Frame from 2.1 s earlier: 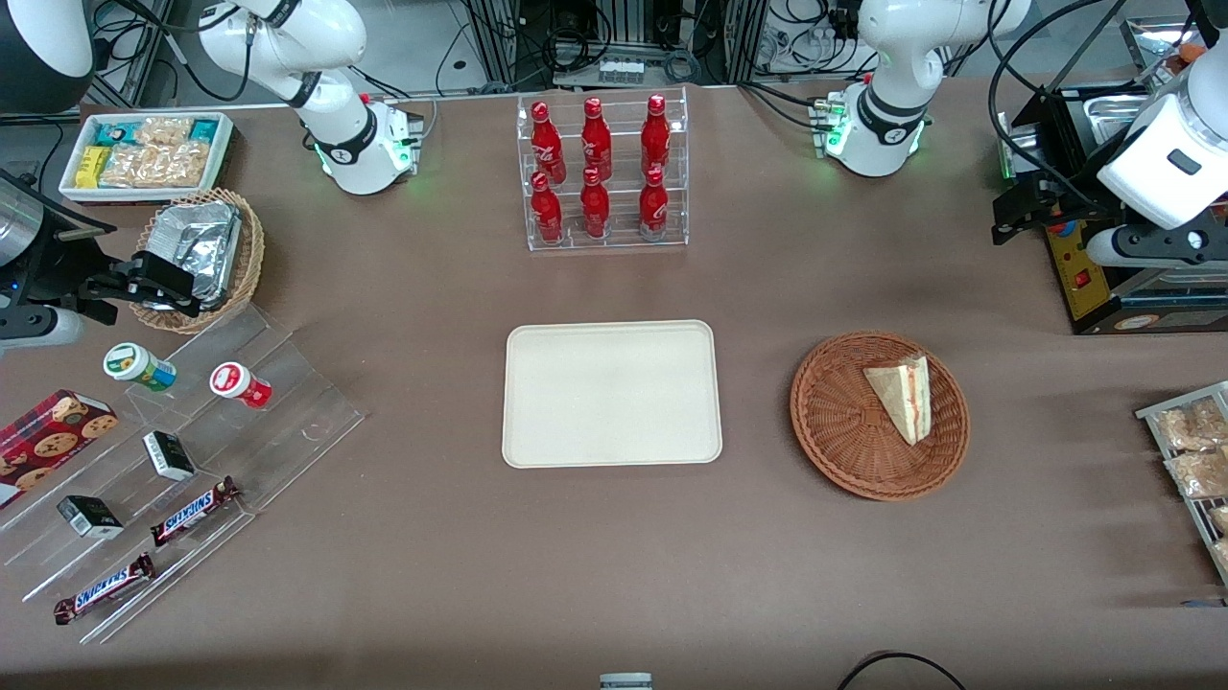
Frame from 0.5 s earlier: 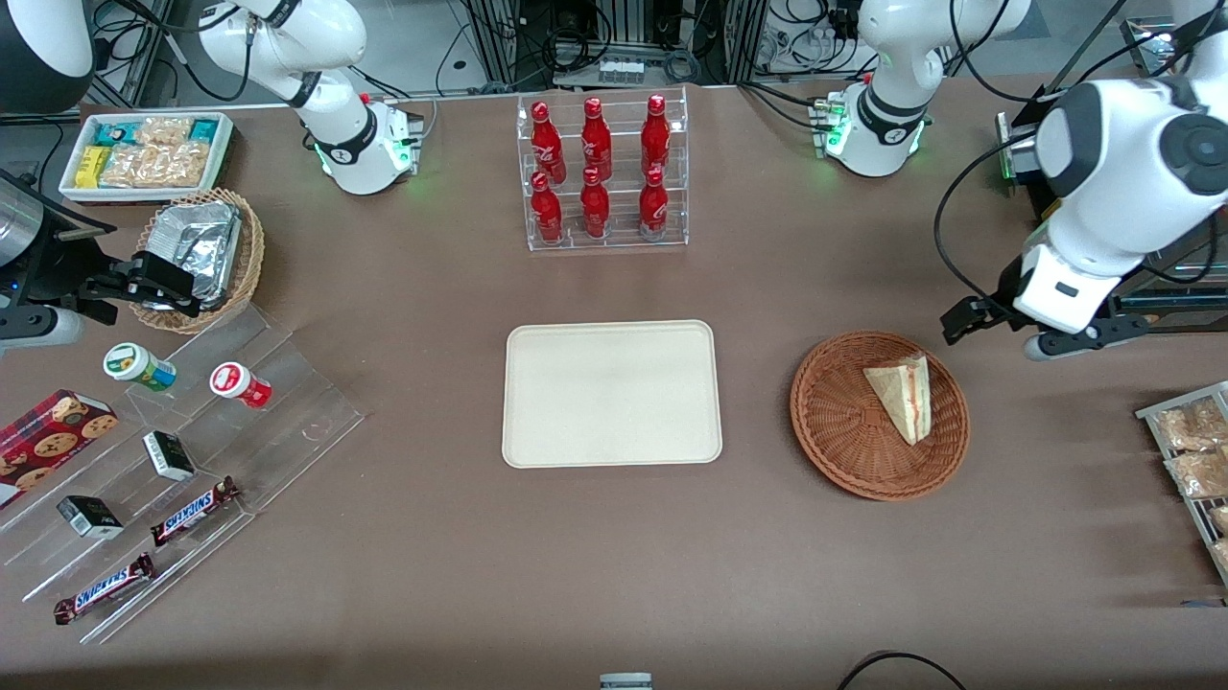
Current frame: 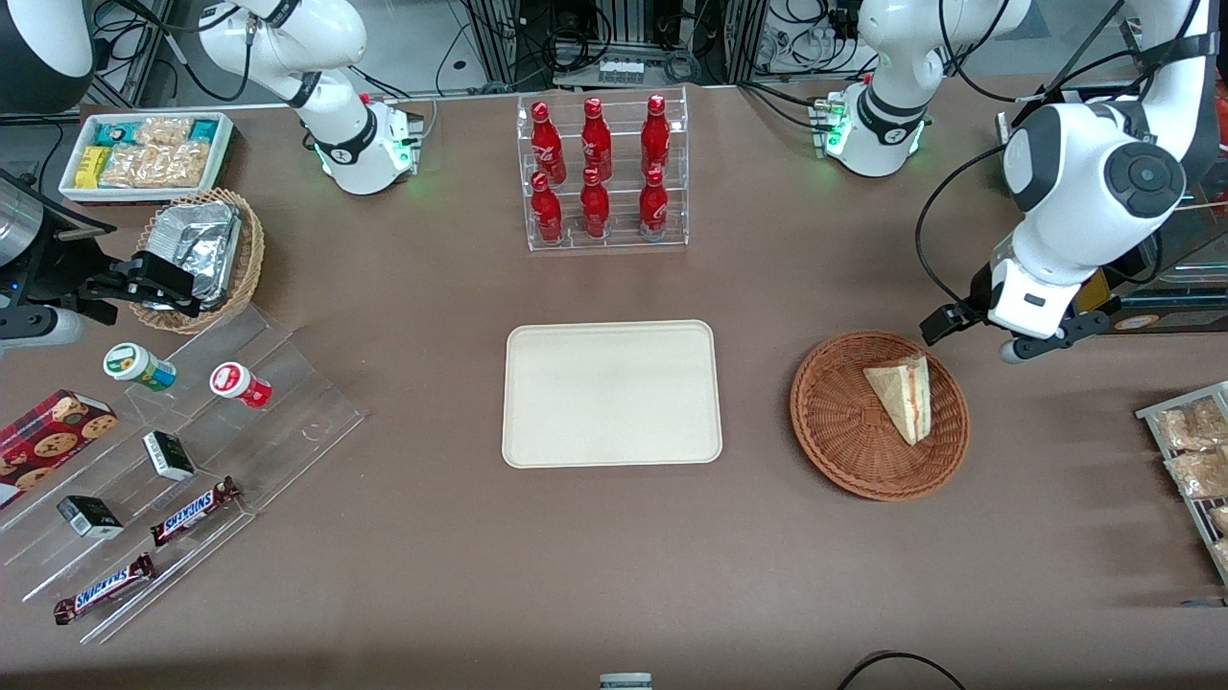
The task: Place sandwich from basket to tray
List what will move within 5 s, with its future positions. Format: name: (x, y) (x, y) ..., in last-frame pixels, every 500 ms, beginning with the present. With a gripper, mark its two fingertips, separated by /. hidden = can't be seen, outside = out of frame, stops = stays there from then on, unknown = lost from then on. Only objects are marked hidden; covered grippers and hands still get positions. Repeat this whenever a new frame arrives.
wrapped triangular sandwich: (904, 397) (904, 397) (904, 397) (904, 397) (912, 395) (920, 393) (914, 388) (861, 382) (801, 378) (748, 384) (715, 388)
gripper: (929, 340)/(981, 320) (905, 352)/(956, 338) (895, 374)/(943, 361) (889, 382)/(932, 369) (898, 378)/(914, 372) (909, 374)/(919, 371) (919, 360)/(928, 358) (864, 351)/(875, 350) (798, 342)/(808, 342) (739, 349)/(749, 348) (708, 359)/(717, 358)

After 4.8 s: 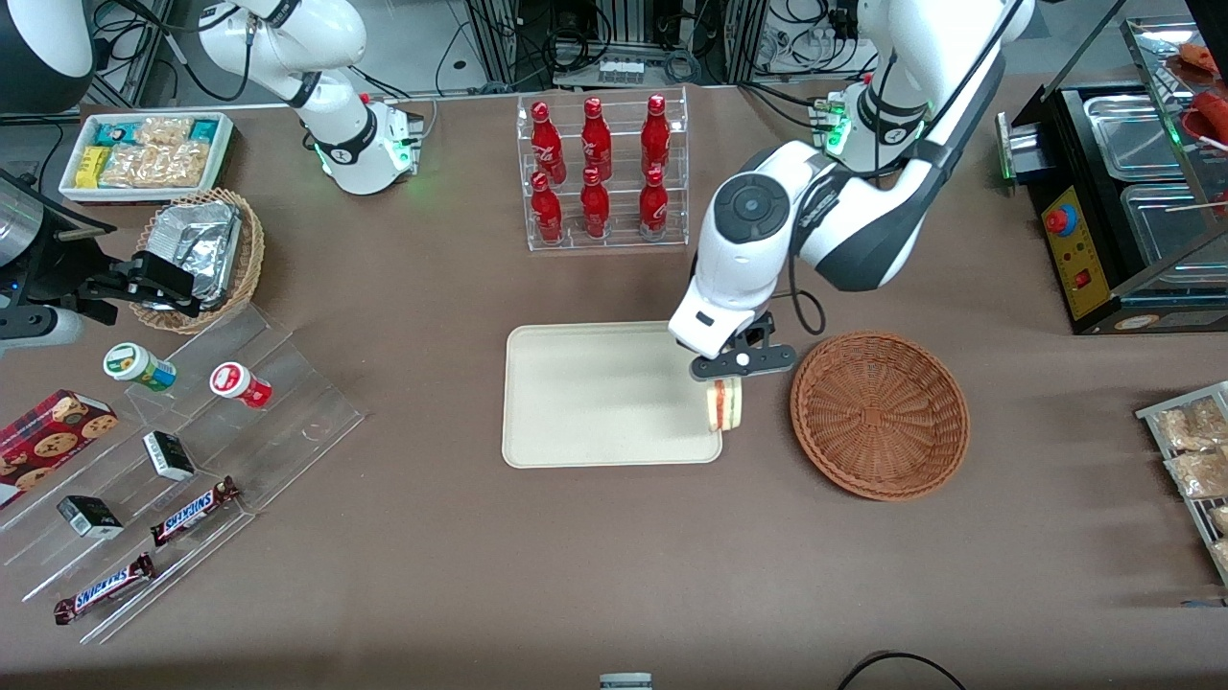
wrapped triangular sandwich: (723, 389) (698, 386) (672, 383) (659, 380) stops
gripper: (714, 355)/(724, 354) (684, 357)/(693, 356) (665, 352)/(673, 352) (658, 350)/(666, 350) (658, 357)/(667, 357) (649, 362)/(670, 361) (630, 365)/(681, 361) (627, 377)/(680, 371) (649, 382)/(705, 371) (697, 396)/(760, 375) (764, 410)/(830, 384)

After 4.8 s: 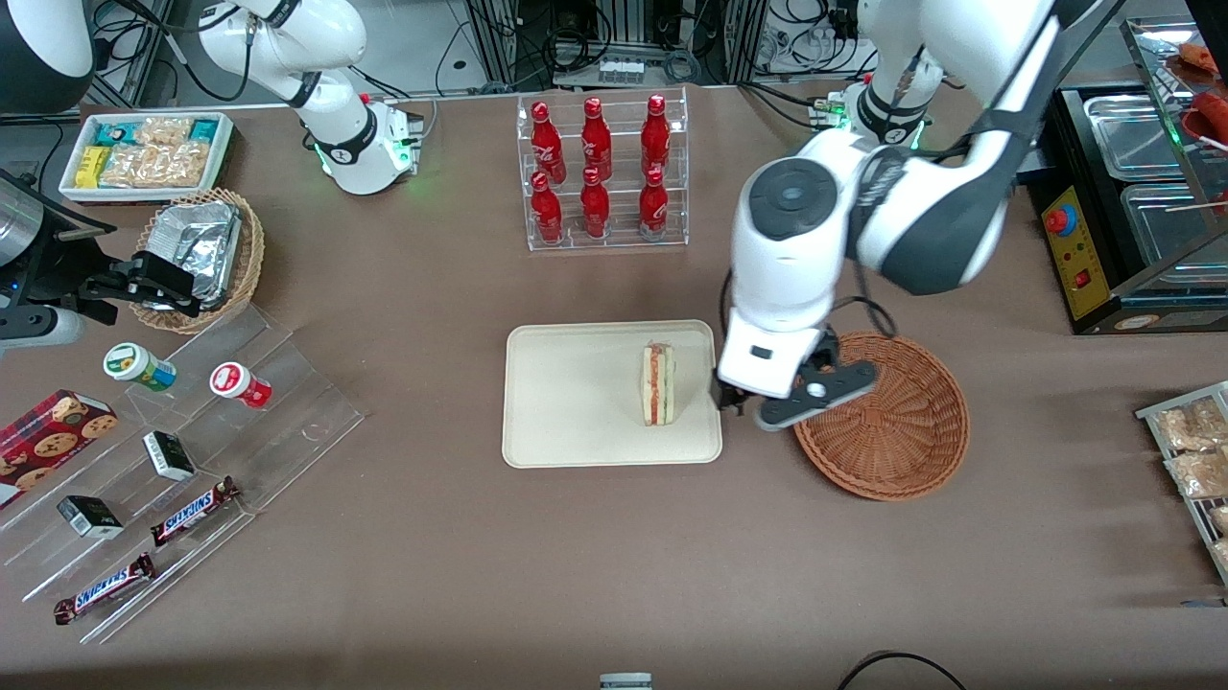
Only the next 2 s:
gripper: (741, 410)/(805, 383) (823, 381)/(897, 364) (896, 329)/(977, 327) (957, 298)/(1039, 311) (1043, 287)/(1129, 293)

